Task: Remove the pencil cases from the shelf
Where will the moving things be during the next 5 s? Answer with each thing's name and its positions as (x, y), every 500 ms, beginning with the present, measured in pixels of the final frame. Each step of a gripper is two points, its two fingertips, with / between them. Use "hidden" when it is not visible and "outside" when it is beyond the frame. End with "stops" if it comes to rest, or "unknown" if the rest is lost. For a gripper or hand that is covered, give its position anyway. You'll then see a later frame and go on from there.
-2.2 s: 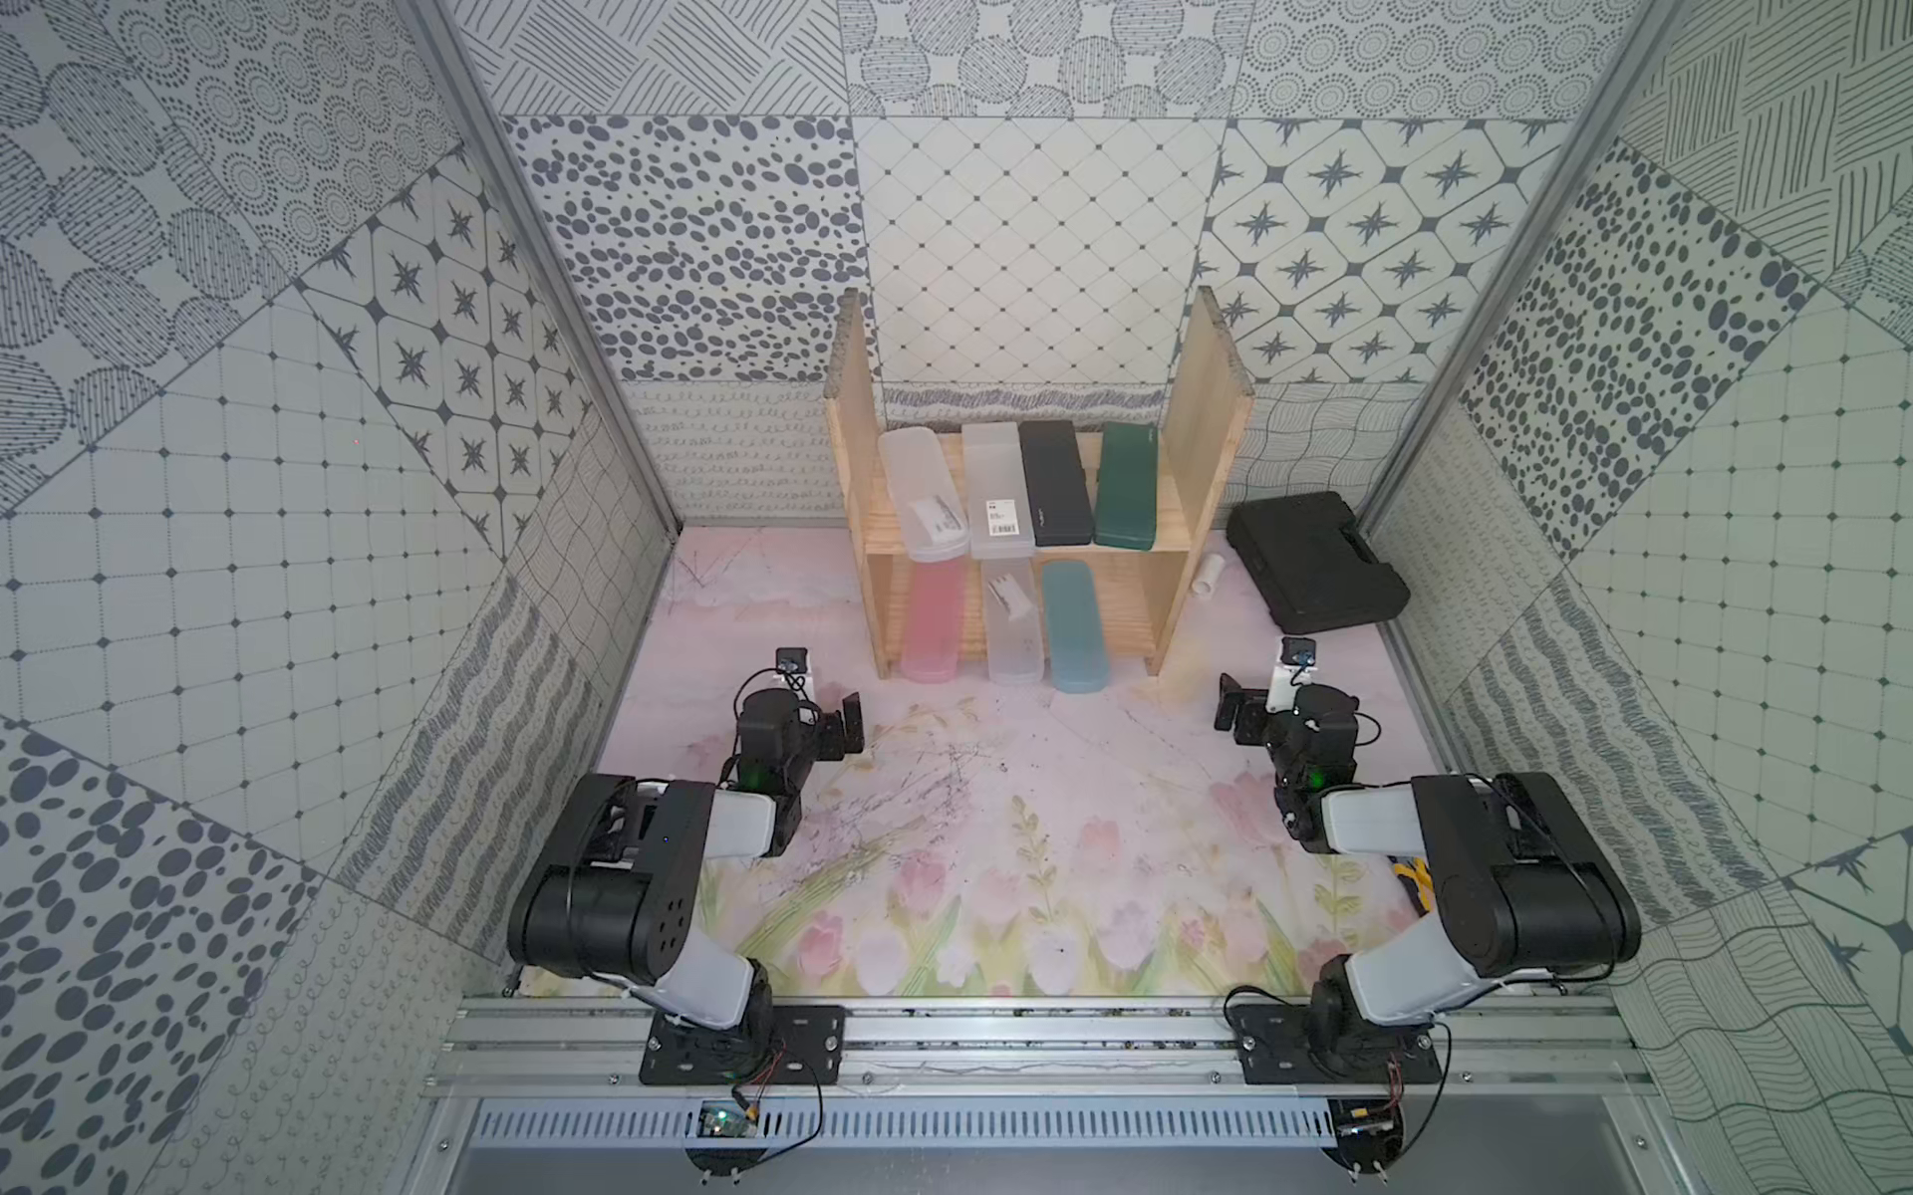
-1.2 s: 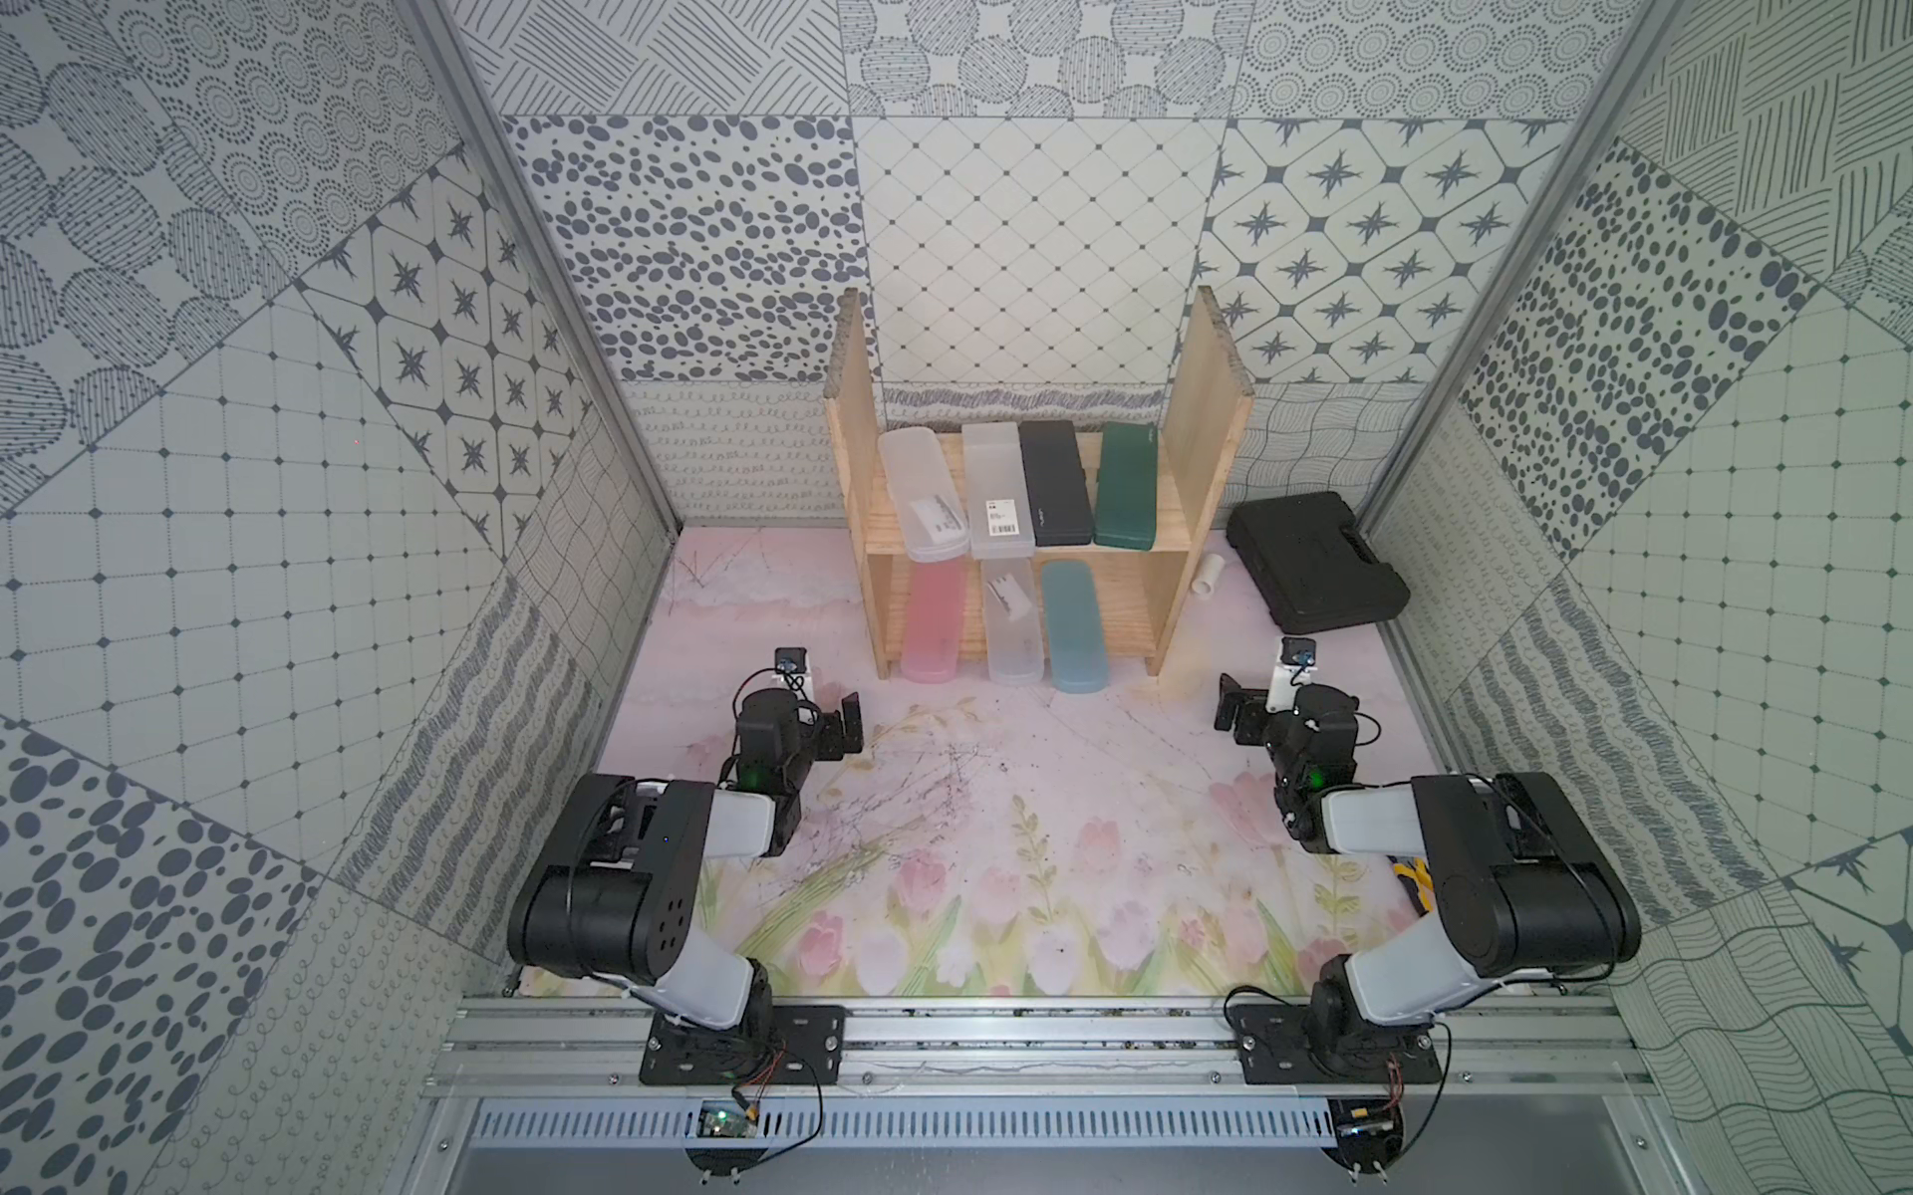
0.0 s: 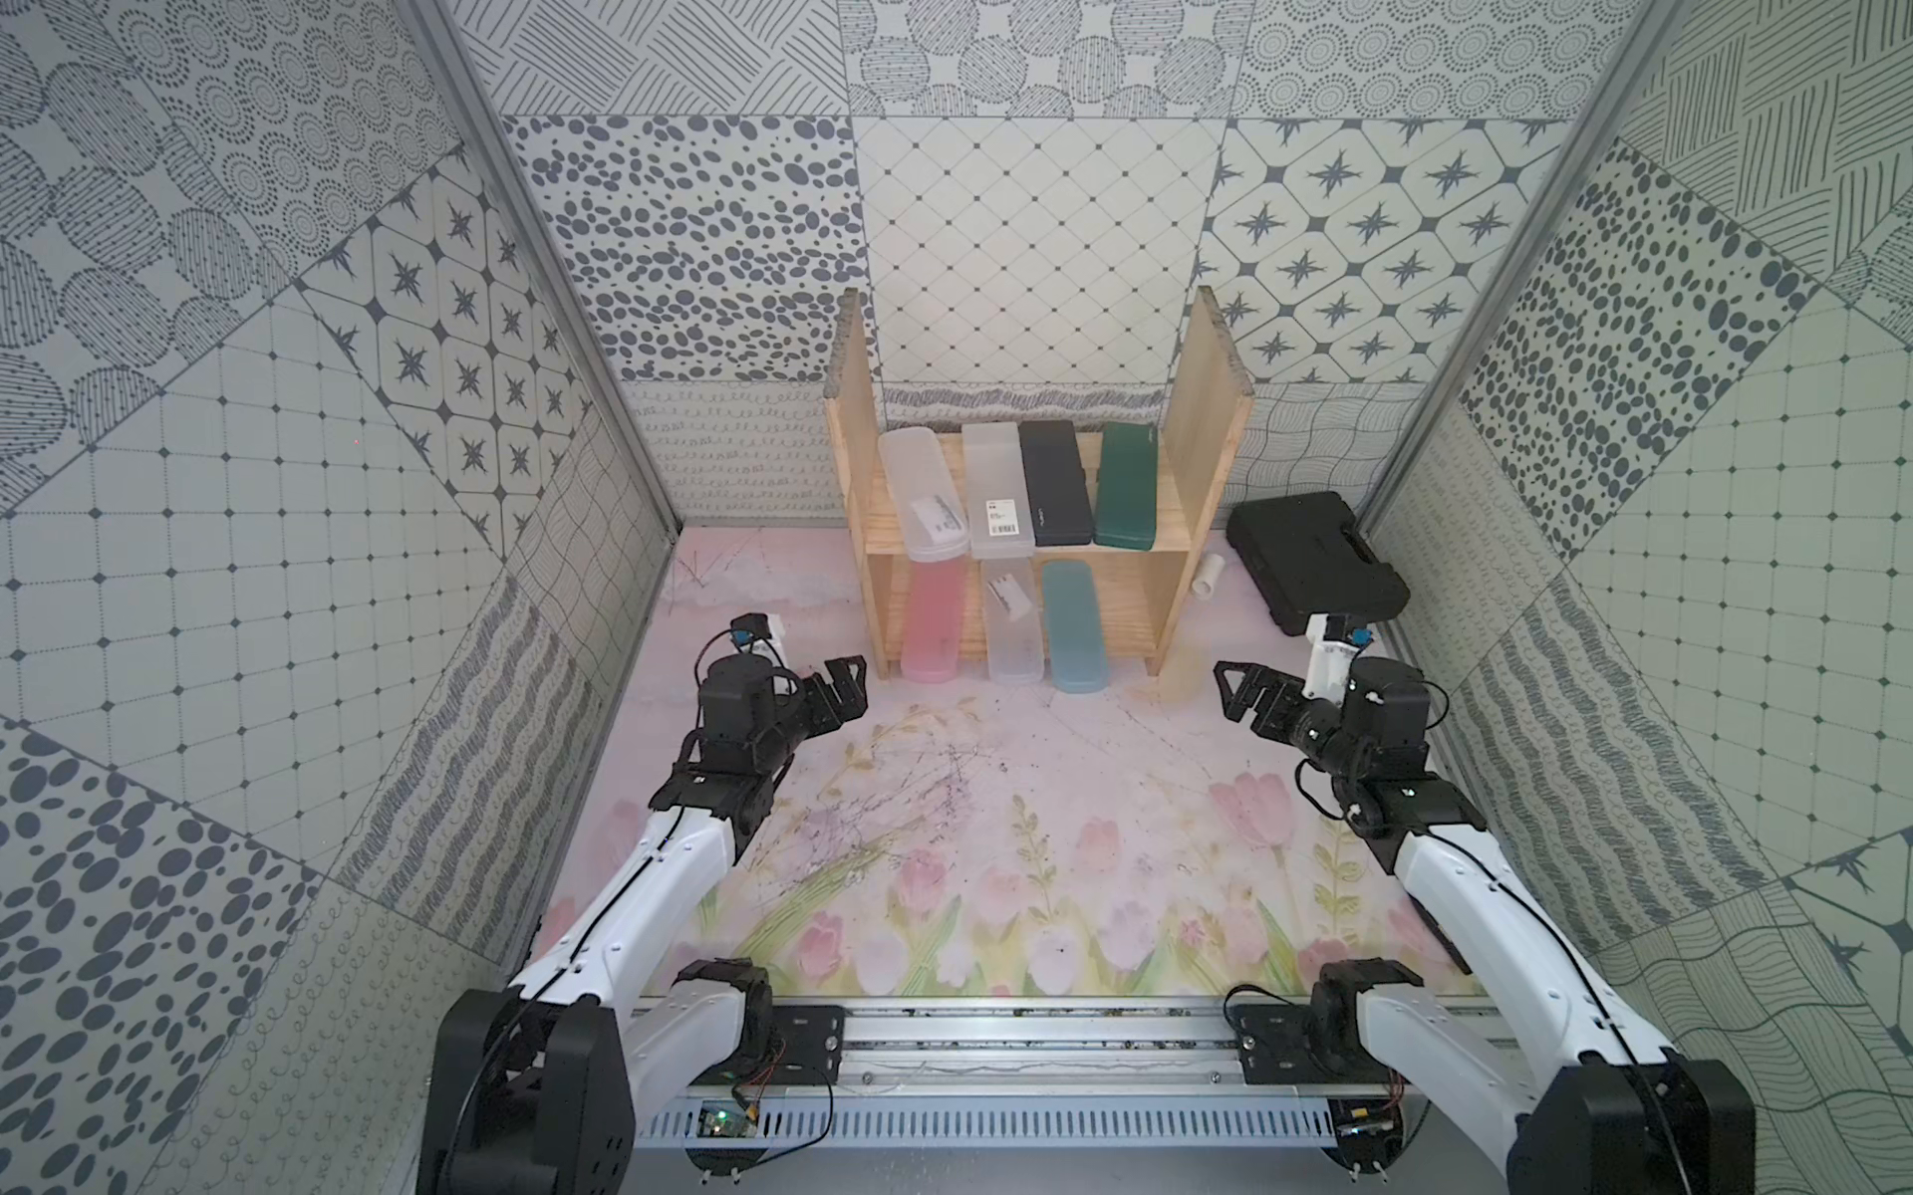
pink pencil case: (933, 618) (933, 618) (933, 618) (933, 618) (933, 618) (934, 639) (938, 683) (936, 747) (915, 776) stops
robot's left gripper: (802, 684)/(865, 663) (884, 701)/(956, 697) (902, 671)/(973, 677) (896, 655)/(962, 661) (905, 653)/(960, 658) (903, 669)/(959, 674) (895, 724)/(954, 730) (887, 798)/(949, 804) (874, 831)/(935, 832) stops
robot's right gripper: (1215, 667)/(1273, 685) (1174, 697)/(1233, 708) (1179, 693)/(1241, 702) (1179, 697)/(1241, 705) (1179, 697)/(1241, 705) (1180, 696)/(1242, 704) (1180, 695)/(1242, 705) (1180, 698)/(1242, 707) (1180, 698)/(1242, 707) (1168, 706)/(1230, 714) (1094, 718)/(1160, 707)

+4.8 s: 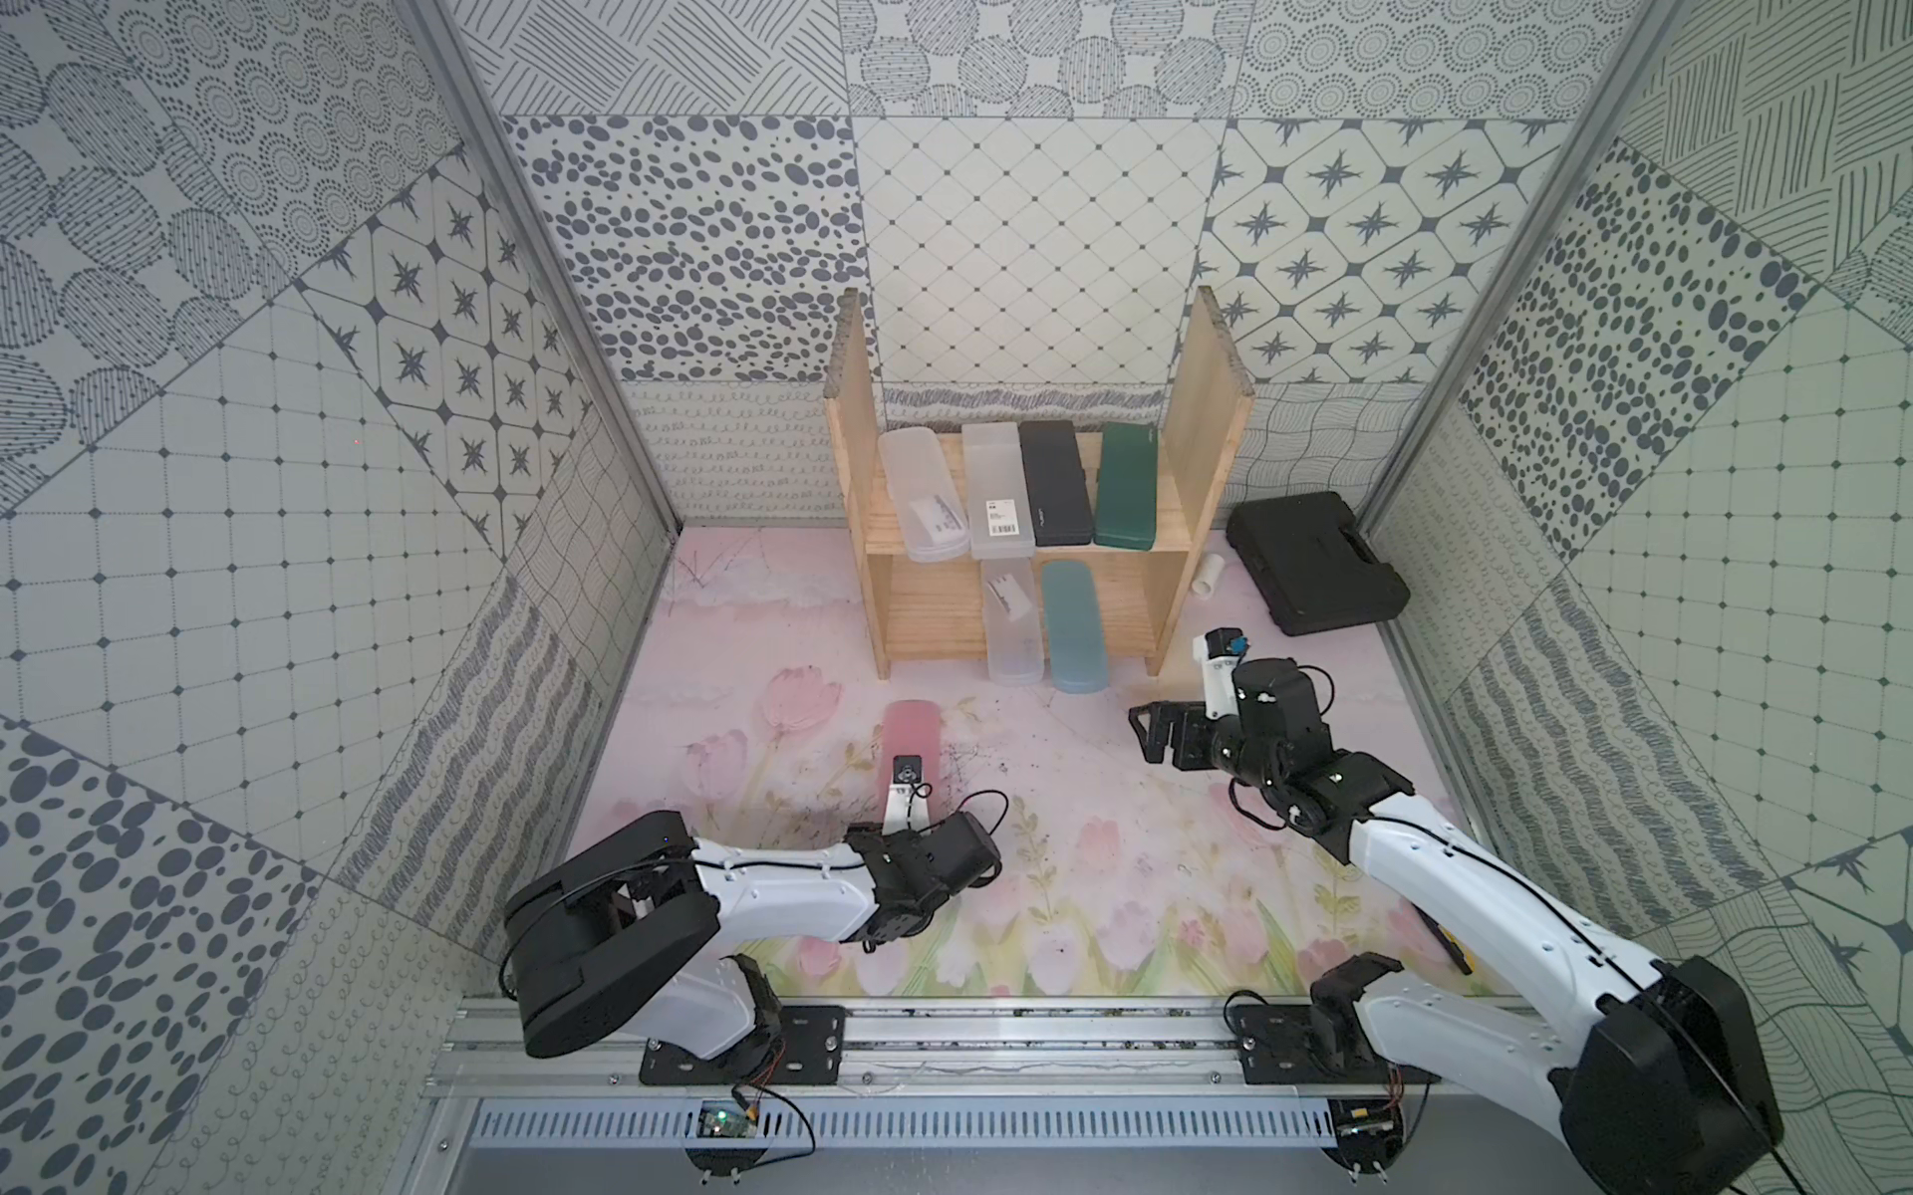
robot's left gripper: (874, 828)/(943, 828) (863, 804)/(942, 800) (825, 791)/(905, 786) (812, 797)/(892, 795) stops
robot's right gripper: (1129, 716)/(1194, 714) (1045, 713)/(1113, 697) (995, 686)/(1064, 672) (979, 675)/(1045, 664) (971, 660)/(1037, 651) (975, 650)/(1041, 644) stops

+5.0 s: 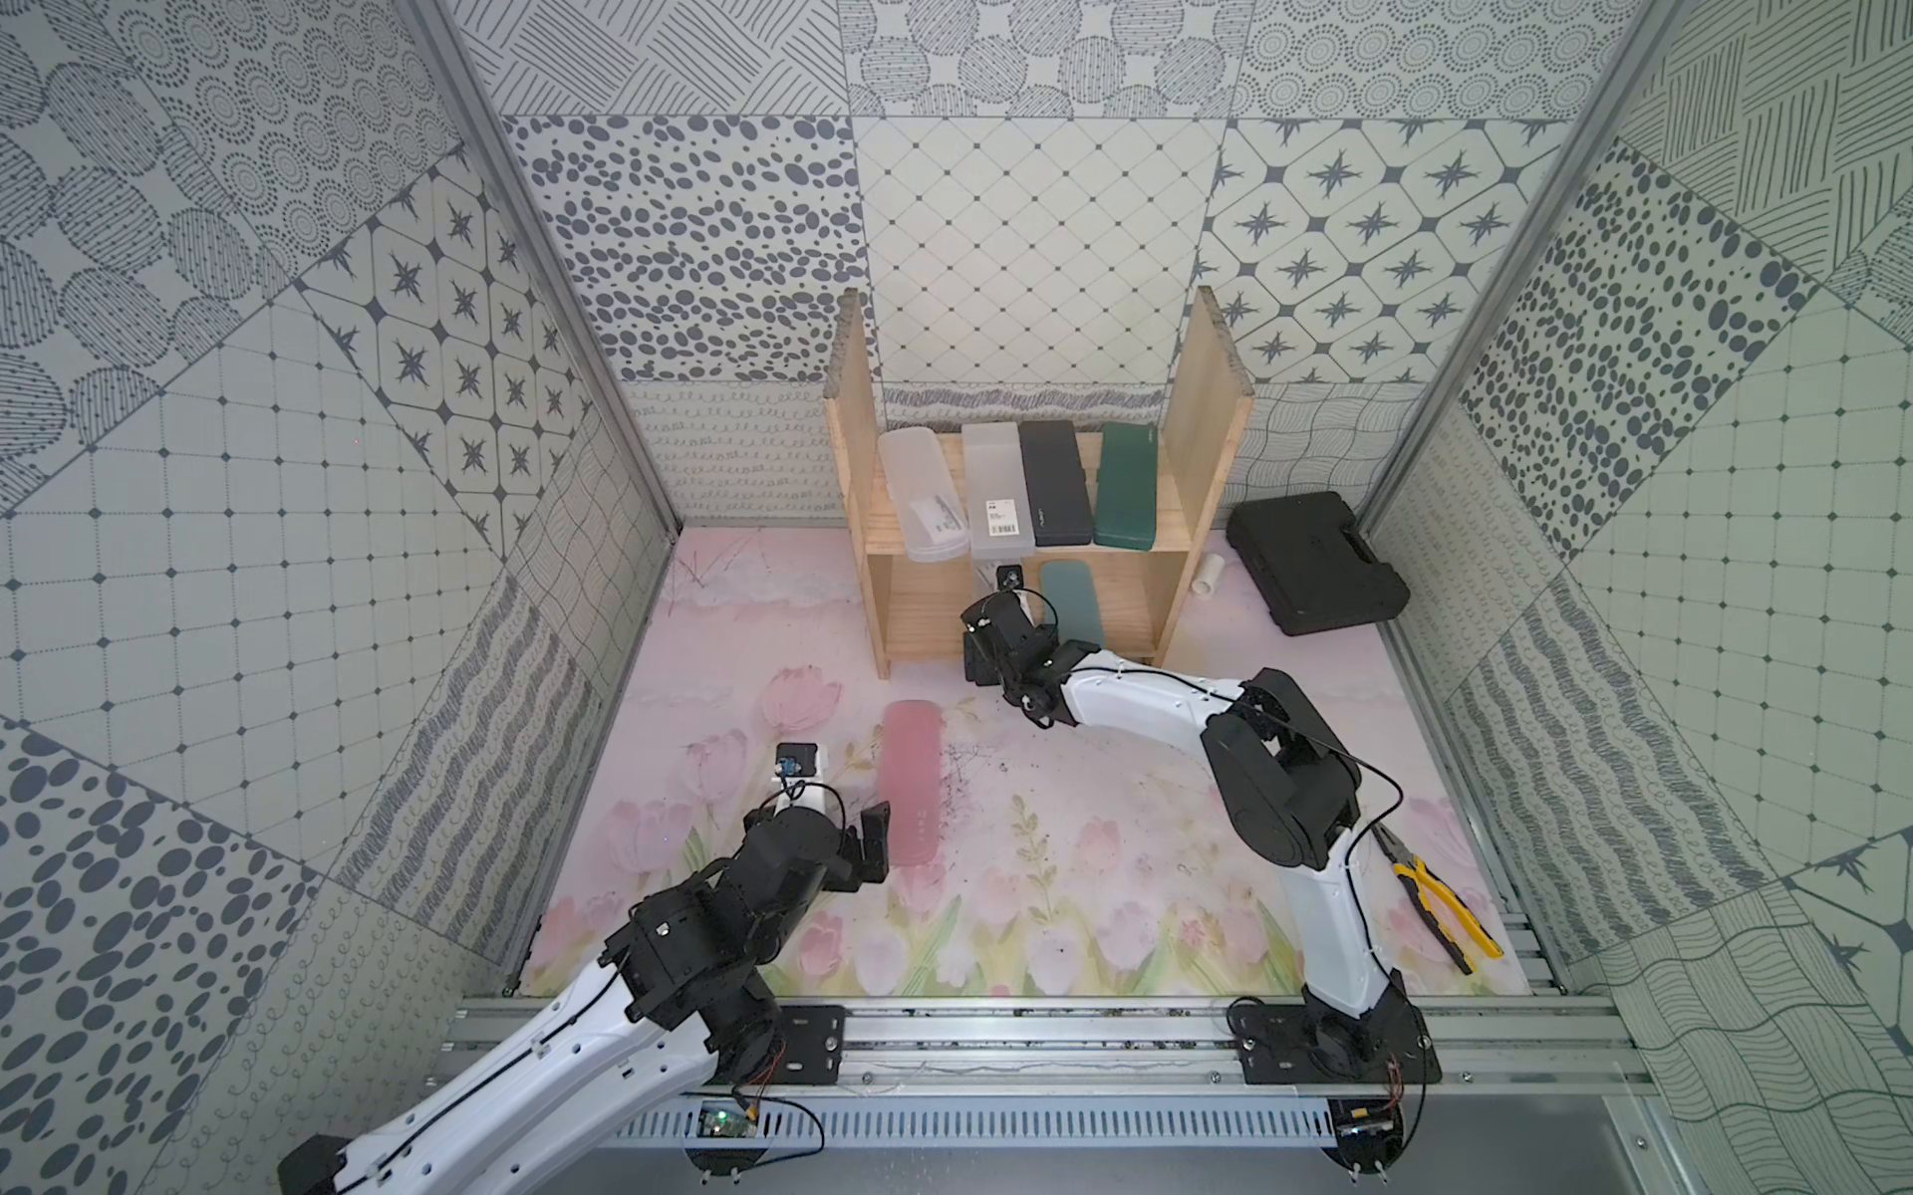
clear pencil case: (1004, 609) (1013, 636) (995, 711) (991, 749) (979, 766) stops
robot's right gripper: (978, 641)/(1032, 636) (989, 677)/(1044, 672) (978, 757)/(1036, 742) (972, 810)/(1031, 792) (973, 822)/(1031, 808) (937, 817)/(1001, 809) (938, 797)/(1012, 787) (1021, 714)/(1093, 700) (1055, 674)/(1122, 662) (1048, 654)/(1110, 643) (1045, 643)/(1102, 635)

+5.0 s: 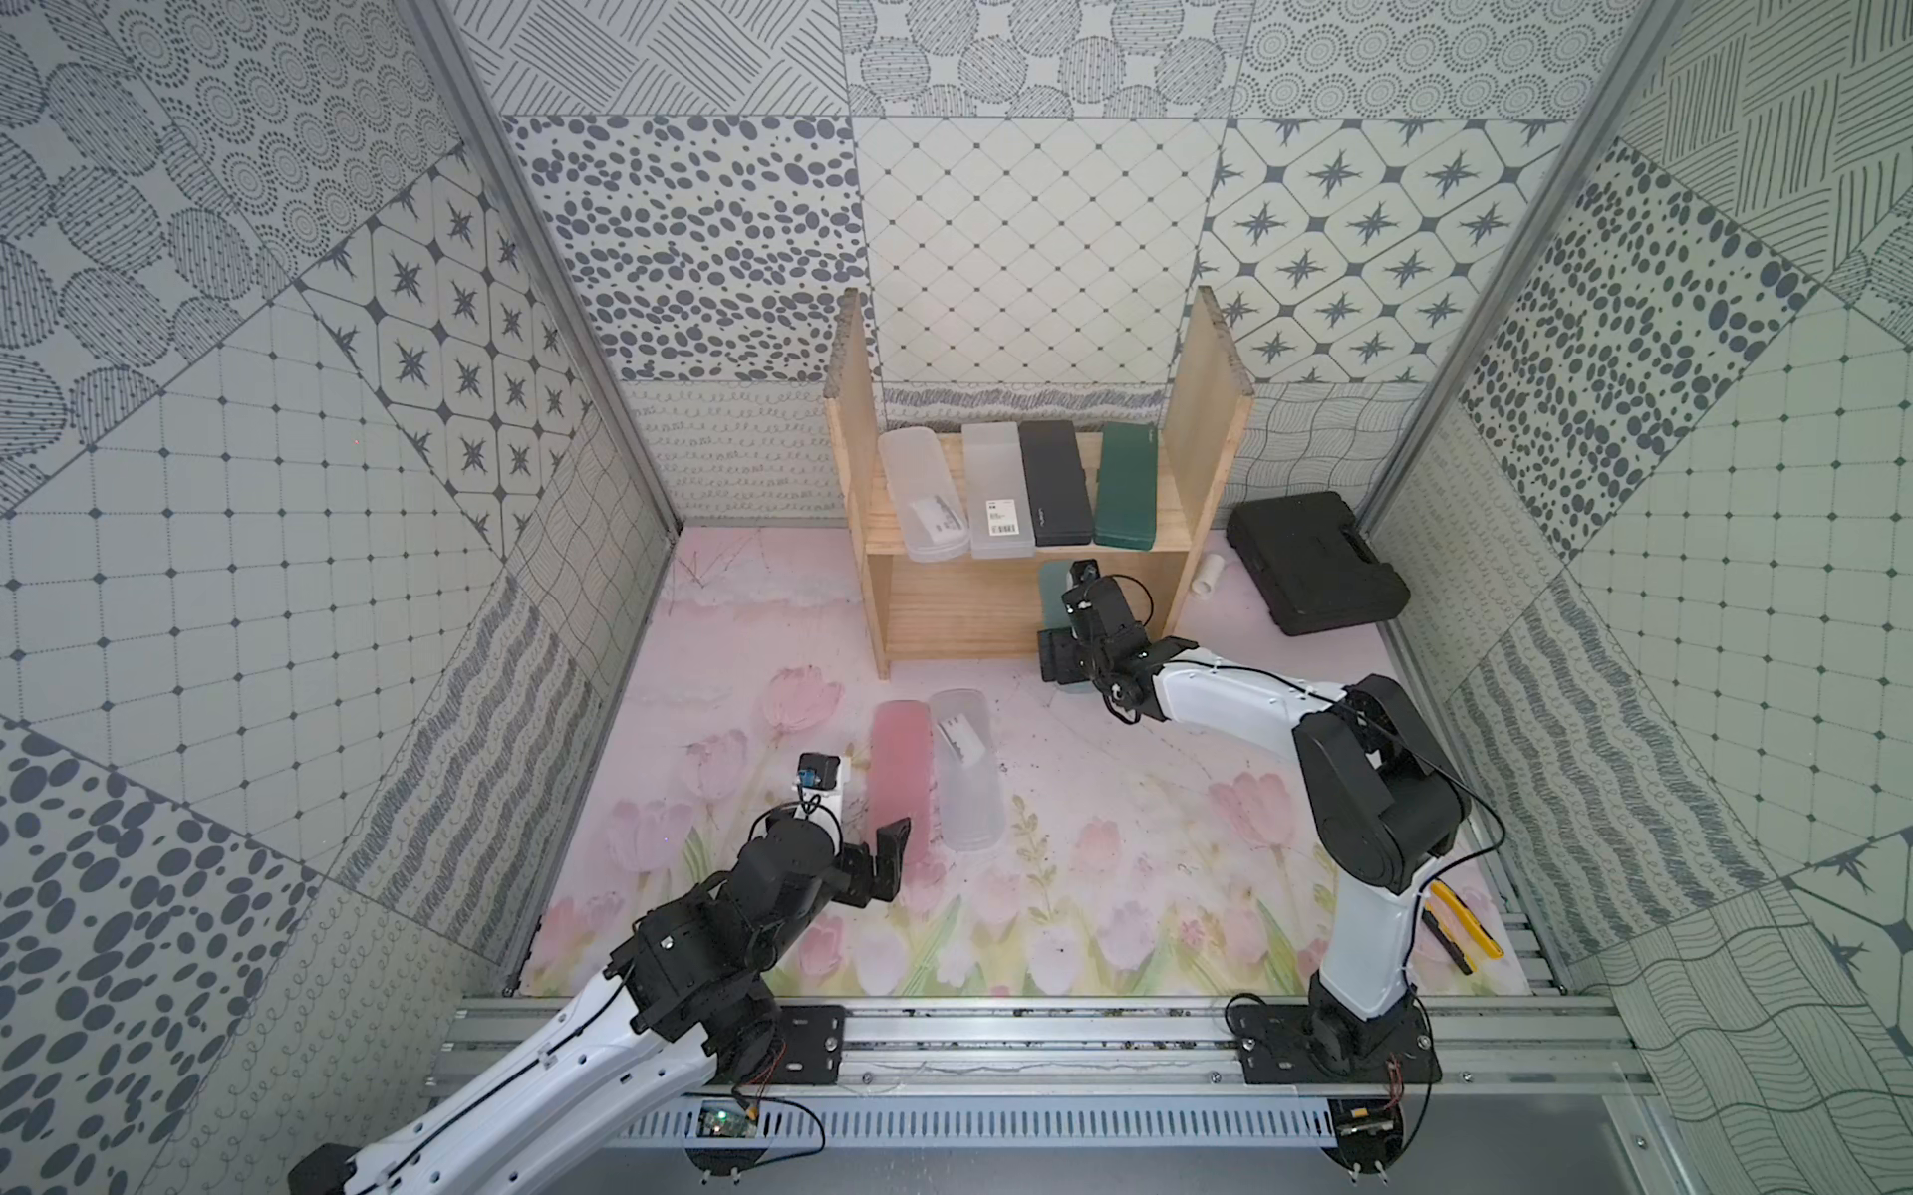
light blue pencil case: (1073, 624) (1070, 624) (1079, 641) (1065, 709) (1042, 759) (1021, 770) (1002, 782) stops
robot's left gripper: (831, 808)/(907, 823) (831, 808)/(907, 823) (831, 808)/(907, 823) (830, 806)/(906, 822) (827, 805)/(903, 819) (826, 807)/(902, 822) (823, 807)/(899, 822) (822, 807)/(897, 821) (817, 801)/(893, 813) (831, 758)/(912, 767) (848, 759)/(927, 774)
robot's right gripper: (1045, 643)/(1102, 635) (1047, 639)/(1100, 634) (1053, 653)/(1107, 649) (1045, 729)/(1101, 719) (1022, 780)/(1078, 767) (1003, 792)/(1059, 778) (975, 802)/(1033, 791) (966, 798)/(1033, 790) (970, 771)/(1044, 760) (1054, 681)/(1132, 665) (1094, 566)/(1172, 563)

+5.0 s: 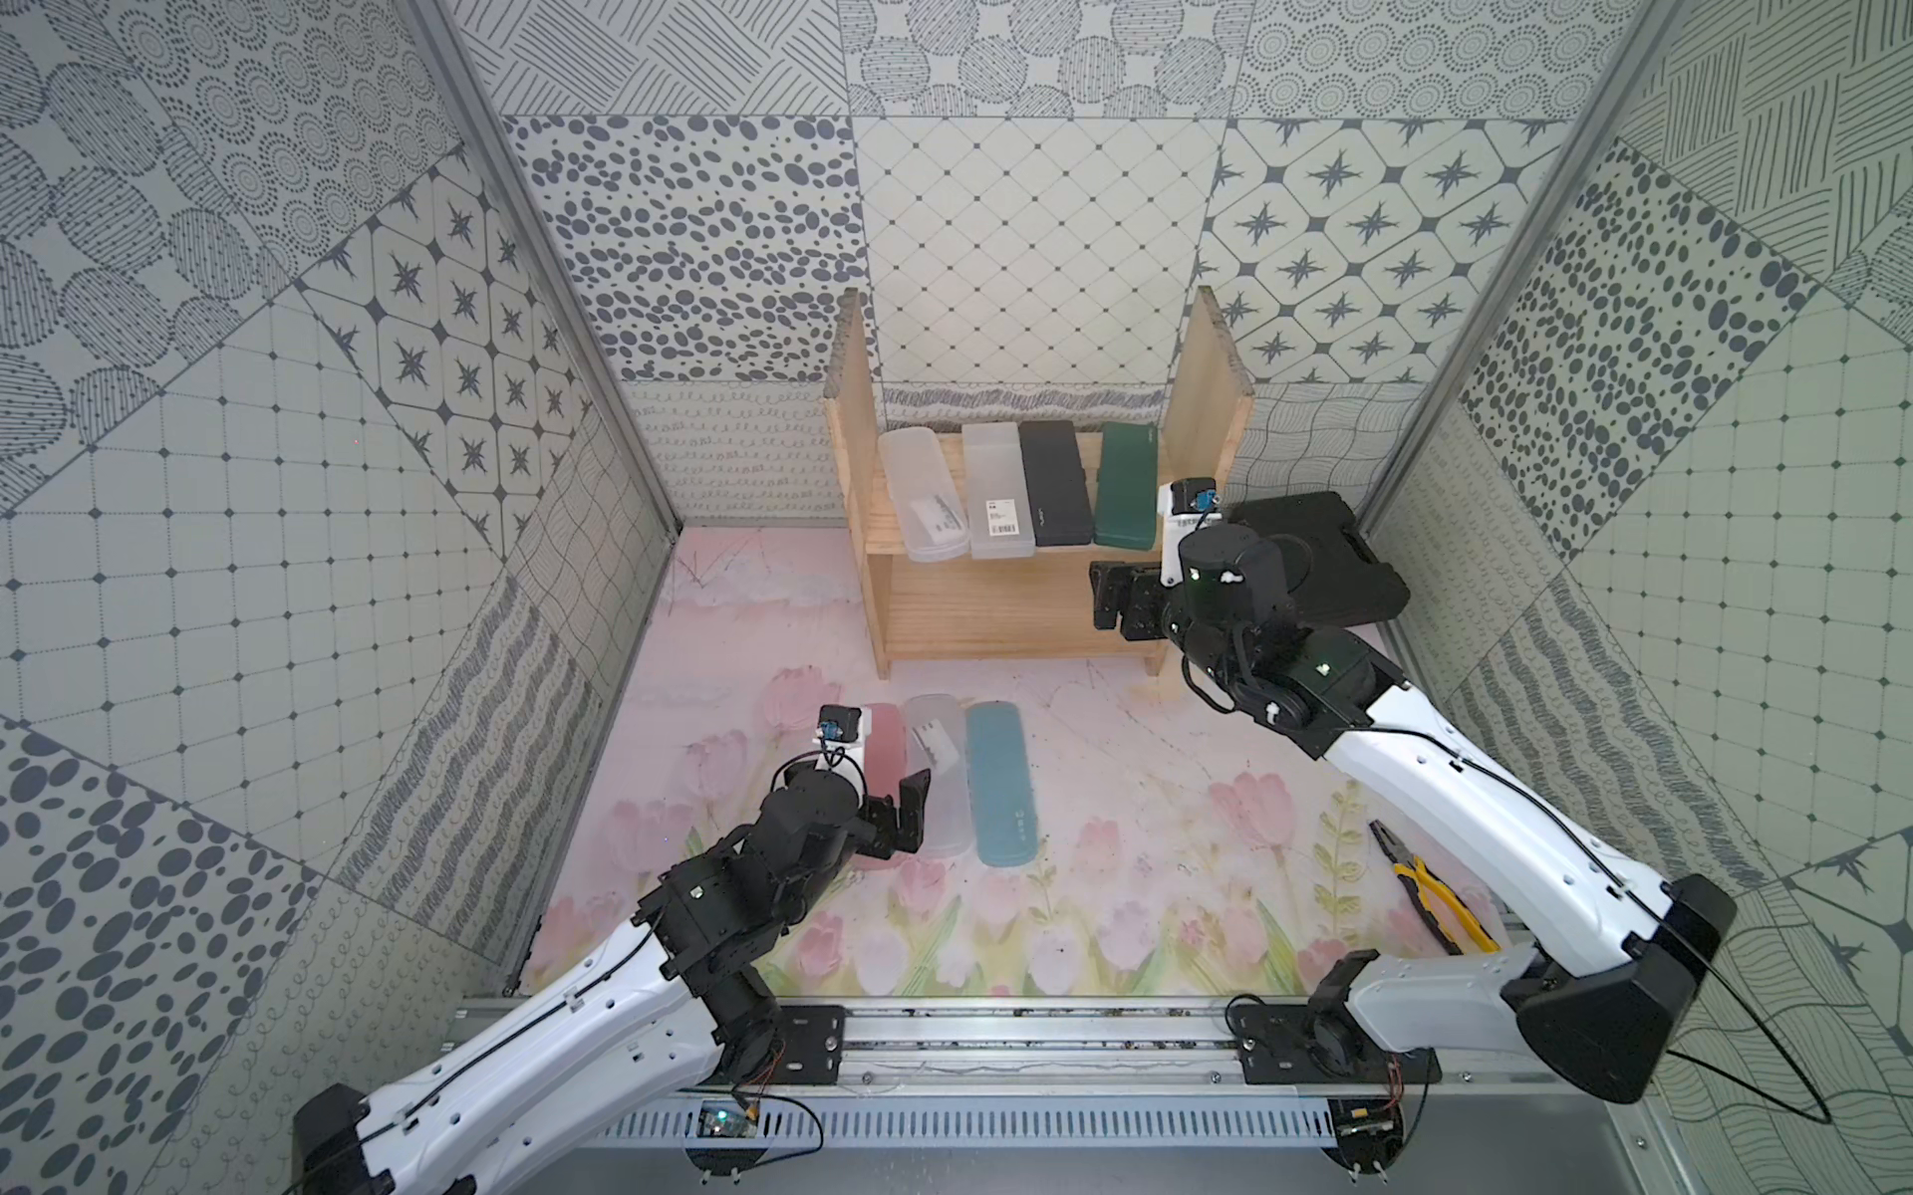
dark green pencil case: (1127, 484) (1127, 484) (1127, 484) (1127, 484) (1127, 484) (1127, 484) (1128, 484) (1129, 484) (1130, 484) (1150, 517) (1187, 589)
robot's right gripper: (1094, 566)/(1172, 563) (1090, 512)/(1161, 515) (1097, 509)/(1168, 514) (1096, 513)/(1166, 517) (1101, 513)/(1171, 518) (1100, 514)/(1171, 519) (1102, 515)/(1173, 520) (1101, 514)/(1172, 517) (1105, 514)/(1164, 514) (1125, 543)/(1186, 544) (1165, 636)/(1225, 634)

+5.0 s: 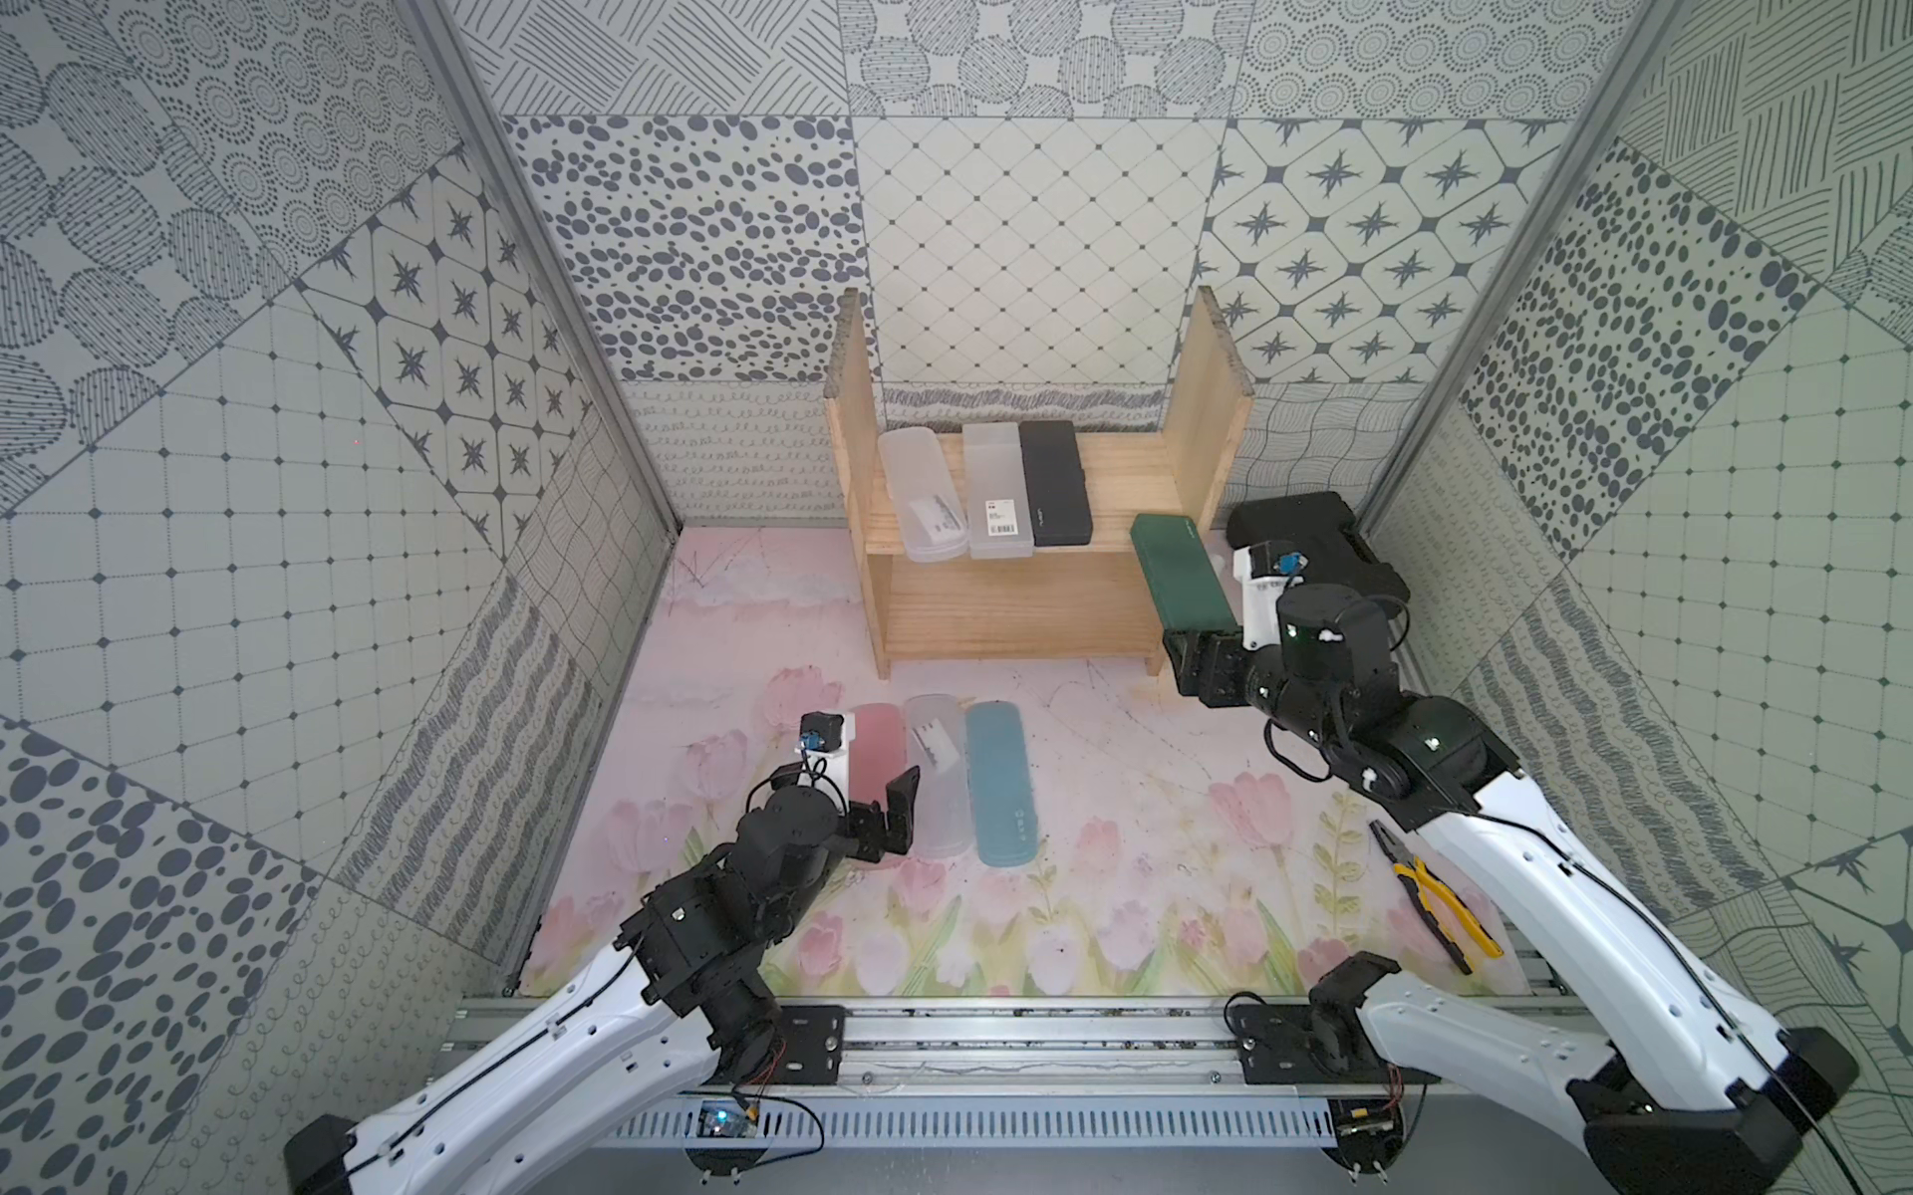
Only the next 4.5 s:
pink pencil case: (876, 786) (876, 786) (876, 786) (876, 786) (876, 786) (859, 789) (838, 789) stops
clear pencil case: (939, 777) (939, 777) (939, 777) (939, 777) (939, 777) (925, 777) (901, 777) stops
light blue pencil case: (1001, 783) (1001, 783) (1001, 783) (1001, 783) (1001, 783) (985, 783) (961, 786) stops
dark green pencil case: (1187, 589) (1147, 686) (1100, 744) (1071, 760) (1056, 765) (1038, 768) (1020, 771) stops
robot's left gripper: (837, 757)/(916, 771) (837, 757)/(916, 772) (836, 757)/(916, 773) (836, 757)/(915, 773) (835, 757)/(915, 773) (835, 757)/(915, 773) (835, 757)/(914, 773) (834, 756)/(914, 772) (839, 702)/(924, 711) (881, 598)/(973, 602)
robot's right gripper: (1165, 636)/(1225, 634) (1129, 757)/(1181, 743) (1087, 791)/(1139, 775) (1061, 801)/(1112, 785) (1046, 816)/(1098, 802) (1021, 817)/(1074, 808) (996, 820)/(1051, 814) (993, 821)/(1060, 812) (1034, 751)/(1105, 737) (1094, 745)/(1168, 722)

